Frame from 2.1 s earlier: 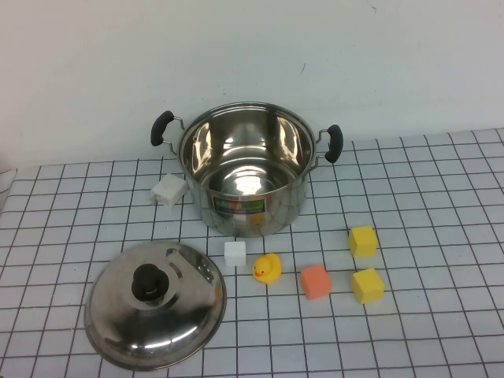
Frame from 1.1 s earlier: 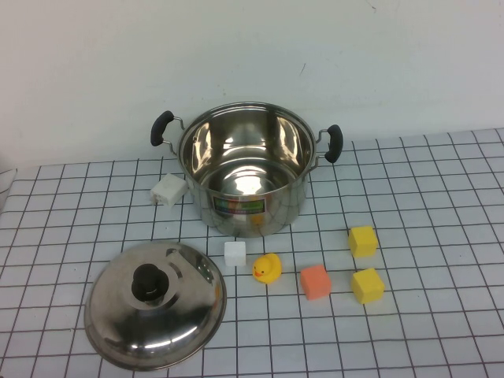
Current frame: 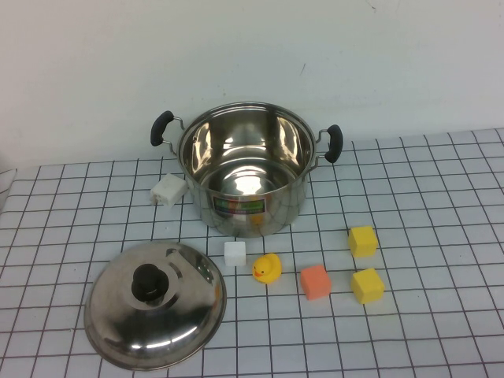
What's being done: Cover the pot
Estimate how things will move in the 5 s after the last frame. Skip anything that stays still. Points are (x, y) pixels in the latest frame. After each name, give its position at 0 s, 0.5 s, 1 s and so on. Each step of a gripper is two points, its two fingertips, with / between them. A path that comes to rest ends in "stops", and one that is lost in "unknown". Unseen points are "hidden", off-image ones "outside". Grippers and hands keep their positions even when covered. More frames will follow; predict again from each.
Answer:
steel pot lid with black knob: (155, 305) (155, 305) (155, 305) (155, 305) (155, 305) (155, 305) (156, 305) (158, 305) (153, 307) (139, 313) (151, 198)
robot's left gripper: outside outside outside (26, 136)/(26, 136) (110, 221)/(110, 221) (123, 269)/(164, 274) (131, 283)/(172, 284) (128, 274)/(166, 269) (145, 272)/(165, 271) (126, 270)/(147, 268) (125, 151)/(149, 149)

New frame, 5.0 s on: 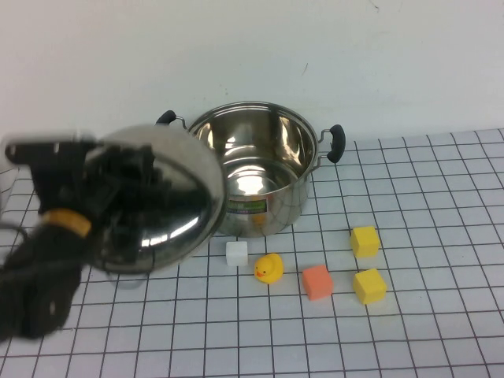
steel pot lid with black knob: (151, 198) (205, 125) (243, 126) (253, 134) (257, 140) (260, 143) (263, 145) (264, 148) stops
robot's left gripper: (125, 151)/(149, 149) (190, 72)/(212, 72) (239, 83)/(259, 85) (245, 100)/(263, 102) (247, 102)/(266, 102) (253, 104)/(271, 105) (252, 108)/(271, 110) (261, 113)/(279, 115) (260, 113)/(280, 115) (238, 84)/(276, 88) outside

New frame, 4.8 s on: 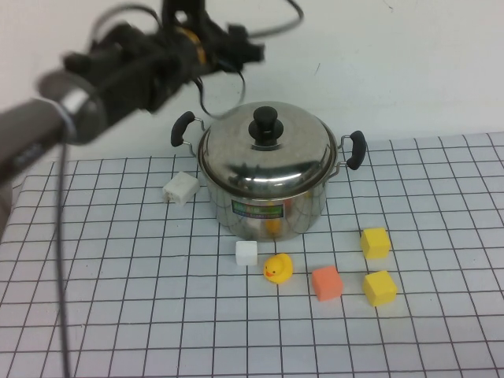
robot's left gripper: (210, 39)/(239, 40) outside (76, 128)/(76, 128) outside outside outside outside outside stops

